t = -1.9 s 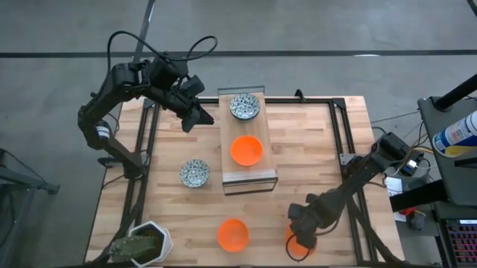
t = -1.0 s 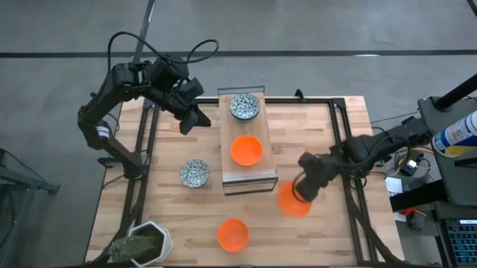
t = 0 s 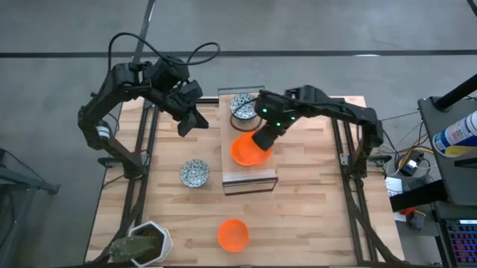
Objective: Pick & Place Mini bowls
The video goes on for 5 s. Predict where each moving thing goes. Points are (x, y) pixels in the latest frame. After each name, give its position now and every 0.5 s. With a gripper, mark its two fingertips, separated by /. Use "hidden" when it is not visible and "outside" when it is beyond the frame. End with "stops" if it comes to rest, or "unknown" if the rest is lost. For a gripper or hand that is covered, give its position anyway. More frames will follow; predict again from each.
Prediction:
robot's left gripper: (208, 122)/(208, 125) (207, 123)/(208, 125) (207, 123)/(207, 125) (207, 123)/(207, 125) (207, 123)/(208, 125) (207, 123)/(207, 125) (206, 123)/(207, 126) (206, 123)/(207, 126) (205, 128)/(206, 130) (211, 154)/(211, 156) (225, 183)/(224, 187)
robot's right gripper: (265, 138)/(265, 138) (258, 139)/(258, 139) (257, 137)/(257, 137) (257, 138)/(257, 138) (254, 139)/(257, 135) (251, 130)/(252, 128) (248, 133)/(248, 133) (249, 133)/(249, 133) (248, 137)/(248, 137) (261, 144)/(261, 144) (272, 156)/(272, 156)

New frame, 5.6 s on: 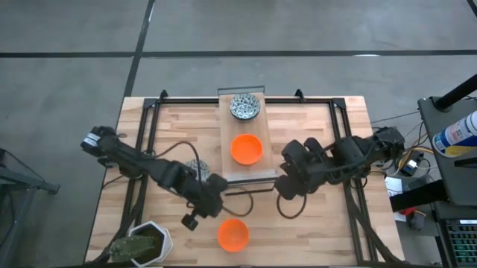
orange mini bowl: (233, 235) (233, 235) (233, 235) (233, 235) (233, 231) (234, 226) (235, 223) (236, 214) (239, 187) (243, 149) (244, 138)
robot's left gripper: (220, 211)/(218, 214) (218, 227)/(215, 230) (219, 232)/(216, 234) (221, 235)/(218, 237) (224, 234)/(221, 236) (223, 236)/(223, 236) (222, 233)/(222, 233) (225, 232)/(225, 232) (228, 201)/(228, 201) (237, 153)/(237, 153) (242, 155)/(242, 155)
robot's right gripper: (281, 166)/(281, 166) (285, 177)/(285, 177) (285, 179)/(285, 179) (284, 180)/(284, 180) (284, 180)/(284, 180) (282, 182)/(282, 182) (281, 182)/(281, 182) (281, 182)/(281, 182) (280, 180)/(280, 180) stops

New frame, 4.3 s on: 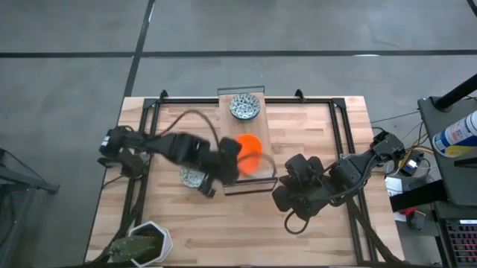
orange mini bowl: (243, 158) (244, 135) (244, 144) (245, 144) (245, 149) stops
robot's left gripper: (234, 171)/(234, 171) (240, 147)/(240, 147) (240, 155)/(240, 155) (241, 156)/(241, 156) (242, 155)/(240, 160) (243, 153)/(241, 157) (240, 140)/(239, 145) (210, 133)/(212, 137) (193, 135)/(196, 140) (190, 150)/(193, 154) (189, 157)/(191, 161)
robot's right gripper: (280, 179)/(280, 179) (280, 178)/(280, 178) (280, 178)/(280, 178) (280, 178)/(280, 178) (280, 178)/(280, 178) (280, 178)/(280, 178) (280, 178)/(280, 178) (280, 178)/(280, 178) (285, 171)/(285, 171) (291, 164)/(291, 164) (291, 164)/(291, 164)

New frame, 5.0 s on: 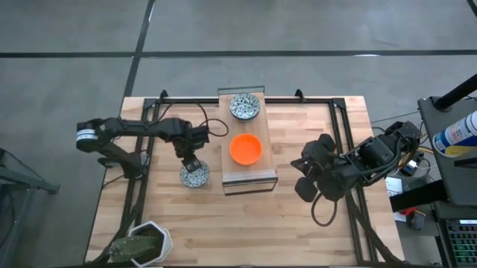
blue and white patterned bowl: (194, 173) (195, 174) (195, 175) (197, 168) (203, 150) (216, 125) (235, 103) (246, 95) (243, 97) (242, 99) (243, 101)
robot's left gripper: (189, 157)/(191, 161) (189, 163)/(191, 167) (191, 164)/(192, 164) (189, 161)/(189, 161) (192, 149)/(192, 149) (205, 117)/(205, 117) (221, 98)/(221, 98) (233, 90)/(233, 90) (230, 95)/(230, 95) (228, 97)/(228, 97) (231, 102)/(231, 102)

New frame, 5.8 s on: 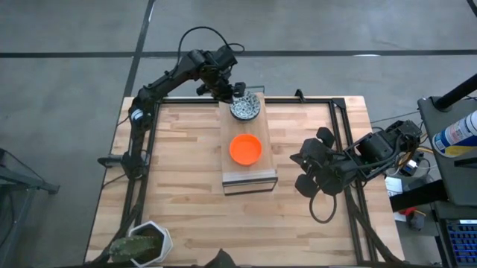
robot's left gripper: (229, 102)/(231, 102) (226, 97)/(231, 97) (232, 95)/(237, 94) (233, 95)/(238, 94) (235, 90)/(236, 90) (242, 94)/(242, 94) (209, 122)/(209, 122) (195, 135)/(195, 135) (191, 150)/(191, 150) (190, 158)/(190, 158) (185, 155)/(185, 155)
robot's right gripper: (291, 158)/(291, 158) (291, 158)/(291, 158) (291, 158)/(291, 158) (291, 158)/(291, 158) (291, 154)/(291, 154) (282, 146)/(282, 146) (291, 150)/(291, 150) (294, 155)/(294, 155) (298, 165)/(298, 165) (302, 168)/(302, 168) (303, 168)/(303, 168)

